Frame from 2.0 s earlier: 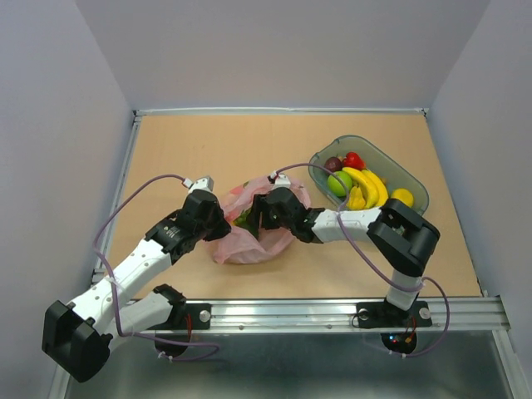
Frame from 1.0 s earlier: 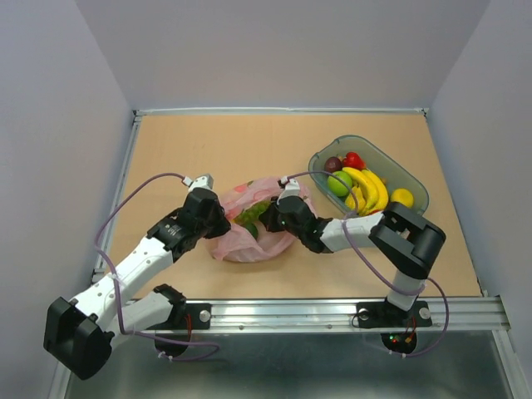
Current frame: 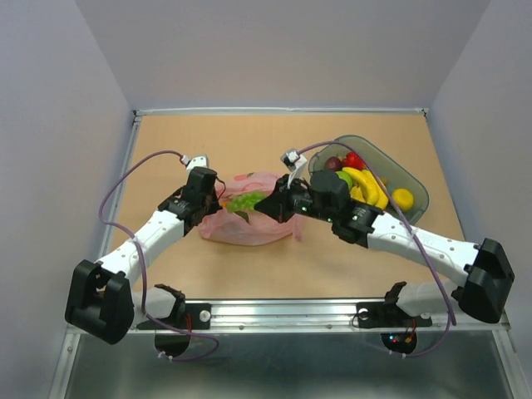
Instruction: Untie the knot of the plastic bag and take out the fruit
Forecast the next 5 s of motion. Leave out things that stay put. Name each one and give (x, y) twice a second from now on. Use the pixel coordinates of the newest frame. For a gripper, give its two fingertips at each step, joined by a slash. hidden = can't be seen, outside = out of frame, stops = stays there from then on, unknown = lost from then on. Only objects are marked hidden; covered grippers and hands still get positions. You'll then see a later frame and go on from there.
pink plastic bag: (252, 209) (253, 210) (254, 210) (255, 210) (263, 211) (269, 213) (268, 215) (263, 219) (260, 221) (259, 220) (254, 215)
bunch of green grapes: (247, 201) (282, 142) (349, 156) hidden hidden hidden (396, 185) stops
dark green avocado: (241, 217) (239, 220) (239, 222) (239, 222) (253, 224) (264, 226) (261, 226) (257, 230) (253, 231) (255, 225) (266, 206)
round yellow-orange citrus fruit: hidden hidden hidden hidden hidden (275, 206) (277, 210) (274, 217) hidden hidden (262, 214)
oblong orange mango: (223, 206) (221, 208) (221, 208) (222, 208) hidden hidden (241, 218) (238, 222) (237, 224) (235, 223) (228, 213)
robot's left gripper: (212, 202)/(212, 202) (211, 208)/(211, 208) (214, 207)/(214, 207) (218, 207)/(218, 207) (257, 182)/(257, 182) (243, 223)/(243, 223) (233, 222)/(233, 222) (230, 226)/(230, 226) (231, 227)/(231, 227) (227, 229)/(227, 229) (209, 210)/(209, 210)
robot's right gripper: (253, 208)/(253, 208) (276, 146)/(276, 146) (366, 155)/(366, 155) (360, 175)/(387, 182) (347, 171)/(373, 171) (325, 182)/(347, 174) (265, 230)/(283, 215) (250, 223)/(267, 215) (242, 234)/(261, 226) (248, 236)/(263, 229) (257, 223)/(272, 212)

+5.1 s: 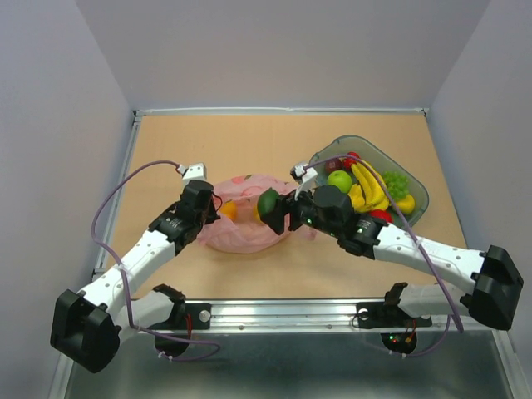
dark green avocado: (269, 202) hidden (326, 170) (325, 175) stops
round yellow-orange citrus fruit: (262, 214) (262, 211) (262, 211) (262, 211) (262, 211) (262, 211) (262, 209) hidden (259, 203) (281, 176) (340, 151)
robot's left gripper: (211, 208)/(211, 208) (215, 208)/(215, 208) (219, 208)/(219, 208) stops
robot's right gripper: (261, 215)/(277, 205) (317, 160)/(338, 159) (316, 169)/(335, 168) (315, 162)/(341, 160) (242, 194)/(265, 178) (249, 214)/(269, 204) (254, 202)/(274, 195) (252, 207)/(265, 203) (255, 207)/(267, 201) (277, 182)/(291, 176) (357, 157)/(373, 160)

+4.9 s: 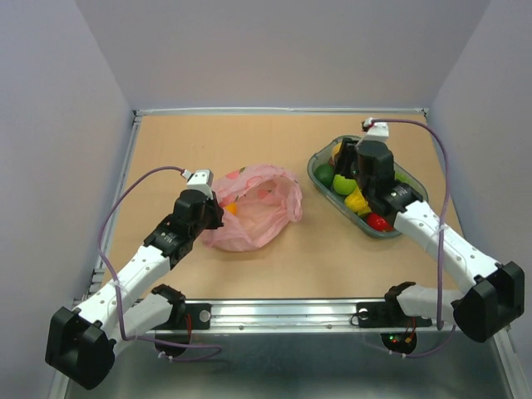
pink plastic bag: (252, 208) (252, 208) (252, 208) (252, 208) (251, 209) (260, 198) (269, 193) (263, 199) (259, 204) (255, 206) (252, 207)
round yellow-orange citrus fruit: (340, 151) hidden hidden (402, 211) hidden hidden hidden hidden hidden hidden hidden
oblong orange mango: (228, 211) (228, 211) (228, 211) (228, 211) (227, 213) hidden (270, 202) (267, 202) (264, 203) (259, 202) (256, 202)
robot's left gripper: (222, 210)/(222, 210) (222, 210)/(222, 210) (221, 210)/(221, 210) (207, 206)/(229, 196) (214, 229)/(235, 216) (221, 214)/(221, 214) (241, 223)/(241, 223) (247, 225)/(247, 225) (241, 222)/(241, 222) (237, 226)/(237, 226) (237, 227)/(237, 227)
robot's right gripper: (336, 155)/(352, 157) (385, 193)/(399, 200) (385, 201)/(410, 217) (381, 184)/(407, 197) (350, 191)/(375, 197) (341, 197)/(366, 199) (330, 202)/(352, 199) (285, 206)/(301, 190) (271, 222)/(280, 198) (266, 219)/(273, 196) (260, 218)/(266, 200)

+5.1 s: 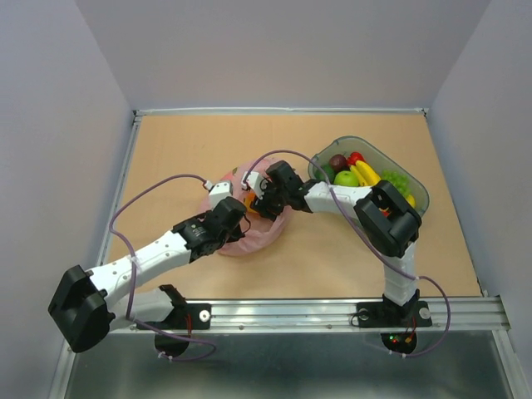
pink plastic bag: (252, 207) (254, 204) (252, 196) (246, 190) (241, 188) (239, 188) (238, 187) (232, 185) (227, 183) stops
oblong orange mango: (255, 202) (257, 204) (263, 191) (291, 170) (342, 169) hidden (376, 184) stops
robot's left gripper: (237, 228)/(237, 228) (233, 226)/(233, 226) (218, 208)/(218, 208) (205, 202)/(205, 202) (199, 203)/(199, 203) (200, 205)/(200, 205) (199, 203)/(199, 203) (193, 195)/(197, 194) (176, 188)/(204, 181) (155, 178)/(187, 175) (119, 209)/(150, 200)
robot's right gripper: (259, 216)/(264, 202) (263, 222)/(267, 209) (265, 219)/(270, 205) (295, 167)/(310, 159) (340, 186)/(356, 185) (370, 182)/(386, 188) (362, 179)/(387, 188) (381, 162)/(410, 171) (418, 165)/(450, 177) (430, 177)/(464, 189) (433, 205)/(470, 210)

